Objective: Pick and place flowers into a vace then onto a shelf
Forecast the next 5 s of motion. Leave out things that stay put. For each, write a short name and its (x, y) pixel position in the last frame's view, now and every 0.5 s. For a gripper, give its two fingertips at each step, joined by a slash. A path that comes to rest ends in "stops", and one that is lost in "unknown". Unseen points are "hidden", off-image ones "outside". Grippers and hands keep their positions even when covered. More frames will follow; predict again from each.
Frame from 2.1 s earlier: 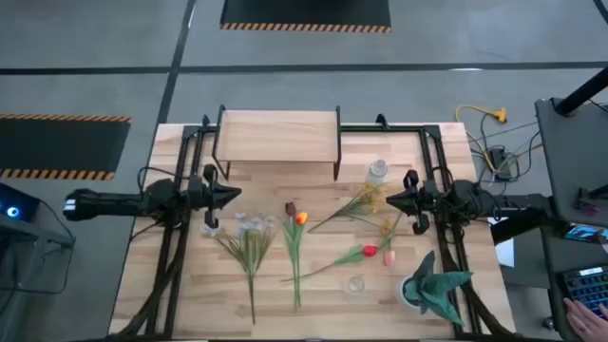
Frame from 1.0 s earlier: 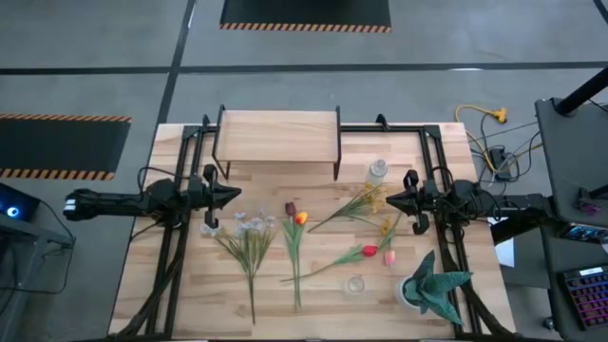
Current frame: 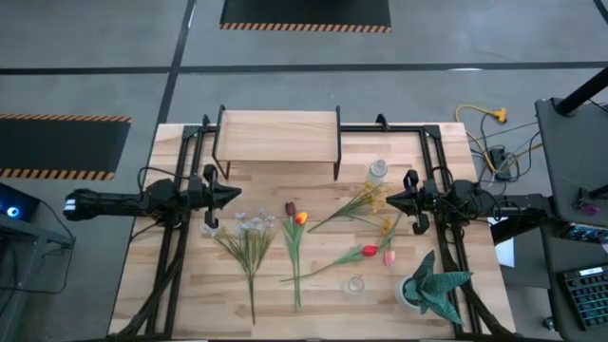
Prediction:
robot's right gripper: (386, 200)/(386, 199) (386, 200)/(386, 199) (388, 198)/(388, 197) (394, 172)/(394, 172) (400, 163)/(398, 160) (379, 177)/(381, 171) (375, 217)/(376, 210) (392, 241)/(389, 234) stops

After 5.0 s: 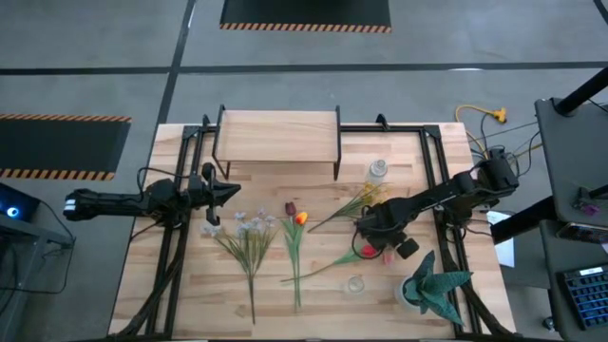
pink tulip: (391, 233) hidden hidden hidden (395, 139) (389, 146) (384, 152) (379, 158) stops
robot's right gripper: (392, 242)/(389, 238) (389, 240)/(389, 239) (375, 222)/(375, 222) (387, 147)/(387, 147) (397, 129)/(398, 129) (393, 138)/(393, 138) (386, 148)/(387, 147) (380, 151)/(390, 145) (382, 146)/(394, 132) (373, 199)/(371, 186) (372, 208)/(371, 201)

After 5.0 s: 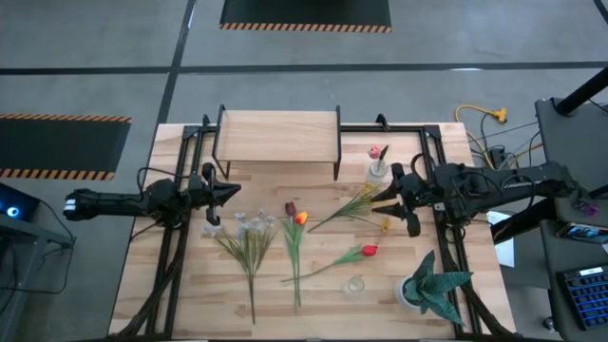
robot's left gripper: (242, 188)/(242, 188) (242, 188)/(242, 188) (240, 184)/(240, 187) (251, 157)/(253, 165) (305, 152)/(310, 161) (330, 169)/(335, 179) (342, 188)/(346, 197) (339, 207)/(343, 214) (334, 206)/(340, 217) (336, 207)/(343, 221) (341, 213)/(342, 215)
robot's right gripper: (372, 208)/(371, 201) (385, 206)/(384, 206) (392, 197)/(392, 197) (390, 198)/(390, 198) stops

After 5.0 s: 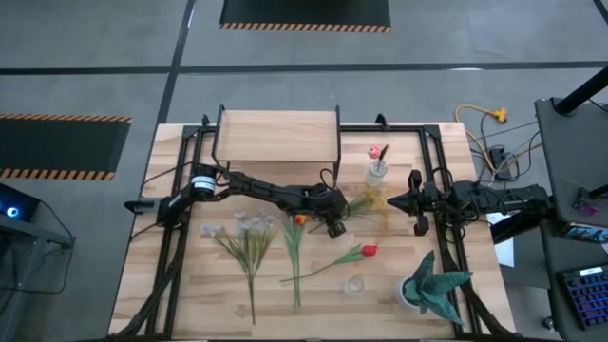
yellow flower bunch: (359, 207) (361, 207) (363, 202) (362, 189) (365, 199) (391, 226) (400, 248) (398, 255) (397, 255) (399, 262) (394, 263)
robot's left gripper: (341, 213)/(342, 215) (343, 210)/(343, 211) (337, 210)/(337, 210) (334, 206)/(335, 206) (348, 215)/(348, 215) (374, 238)/(374, 238) (381, 261)/(381, 261) (379, 264)/(379, 264) (389, 265)/(389, 265) (384, 268)/(384, 269) (379, 268)/(379, 269)
robot's right gripper: (388, 201)/(388, 201) (390, 199)/(390, 199) (398, 191)/(398, 191) (402, 181)/(402, 181) stops

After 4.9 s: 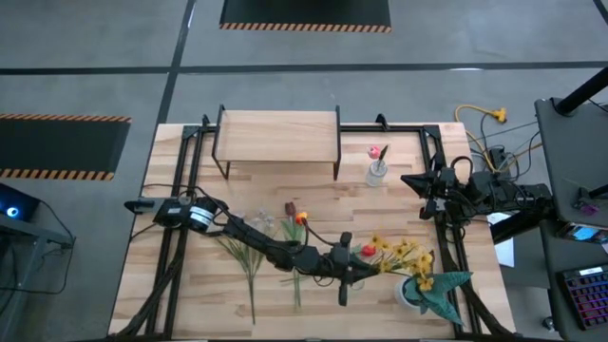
yellow flower bunch: (394, 264) (392, 259) (375, 269) (369, 272) stops
robot's left gripper: (379, 269)/(379, 270) (379, 263)/(379, 272) (379, 258)/(379, 271) (362, 247)/(361, 261) (317, 213)/(320, 219) (297, 223)/(306, 226) (305, 241)/(314, 243) (303, 247)/(313, 248) (301, 249)/(310, 250) (302, 254)/(311, 254) (304, 254)/(313, 255)

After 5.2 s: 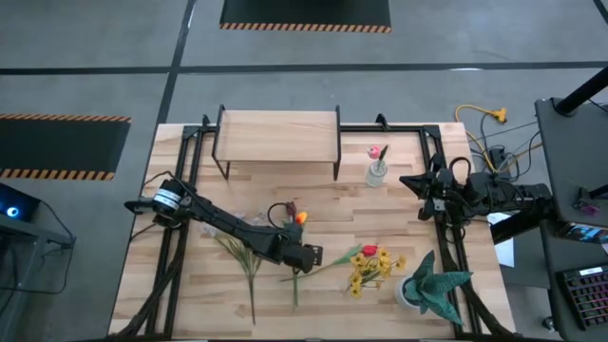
dark purple tulip: (294, 244) (293, 244) (293, 244) (294, 244) (298, 244) (304, 242) (314, 227) (325, 212) (333, 229) (338, 202) (341, 185)
orange-yellow tulip: (296, 250) (296, 250) (296, 250) (298, 250) (303, 249) (310, 247) (316, 232) (318, 216) (305, 249) (325, 248) (337, 248)
robot's left gripper: (303, 254)/(312, 255) (299, 256)/(308, 257) (297, 255)/(306, 257) (297, 258)/(301, 258) (302, 258)/(302, 258) (311, 253)/(311, 253) (321, 242)/(321, 242) (322, 220)/(322, 220) (319, 246)/(319, 246) (331, 212)/(331, 212) (337, 200)/(337, 201)
robot's right gripper: (400, 179)/(400, 179) (400, 179)/(400, 179) (400, 178)/(400, 178) (400, 179)/(400, 179) (400, 179)/(400, 179) (400, 179)/(400, 179) (400, 179)/(400, 179) (401, 178)/(401, 177) (401, 179)/(401, 175) (401, 181)/(402, 175) (392, 195)/(388, 179)

